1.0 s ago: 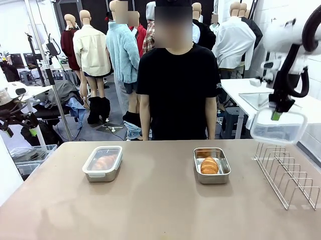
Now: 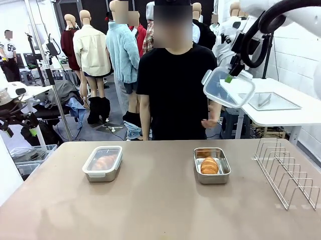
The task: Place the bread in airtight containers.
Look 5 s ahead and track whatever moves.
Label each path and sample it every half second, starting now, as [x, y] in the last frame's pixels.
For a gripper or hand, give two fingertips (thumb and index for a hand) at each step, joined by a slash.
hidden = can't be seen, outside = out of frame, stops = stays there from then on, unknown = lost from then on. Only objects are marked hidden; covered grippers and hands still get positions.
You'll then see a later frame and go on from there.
clear plastic lid with clips: [229, 88] [229, 91] [229, 91] [218, 101] [206, 106] [197, 108] [191, 109] [185, 110] [184, 111] [193, 110] [208, 139]
hand on the left: outside outside outside outside outside outside outside [140, 144]/[136, 150] [158, 126]/[154, 130] [184, 113]/[179, 116] [197, 139]/[188, 146]
hand on the right: [209, 106]/[202, 121] [220, 97]/[230, 99] [220, 95]/[230, 99] [216, 98]/[218, 108] [208, 101]/[207, 112] [200, 103]/[198, 114] [193, 104]/[193, 115] [190, 108]/[186, 117] [195, 114]/[192, 122] [207, 122]/[205, 133] [220, 137]/[228, 146]
robot's right gripper: [227, 83]/[227, 83] [228, 85]/[228, 86] [228, 85]/[228, 86] [230, 83]/[232, 86] [257, 83]/[266, 89] [279, 107]/[293, 114] [279, 109]/[293, 117] stops

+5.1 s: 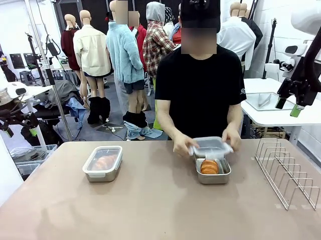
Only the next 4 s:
clear plastic lid with clips: [211, 146] [212, 155] [212, 160] stops
hand on the left: [199, 146]/[189, 155] [201, 154]/[191, 163] [203, 160]/[193, 170] [204, 163]/[198, 174] [214, 163]/[217, 171] [224, 170]/[220, 180] [225, 170]/[222, 182] outside outside
hand on the right: [223, 140]/[233, 149] [223, 151]/[237, 160] [221, 158]/[237, 167] [216, 161]/[227, 169] [212, 154]/[214, 158] [210, 149]/[207, 149] [209, 148]/[207, 149] [207, 146]/[207, 149] [205, 144]/[207, 149]

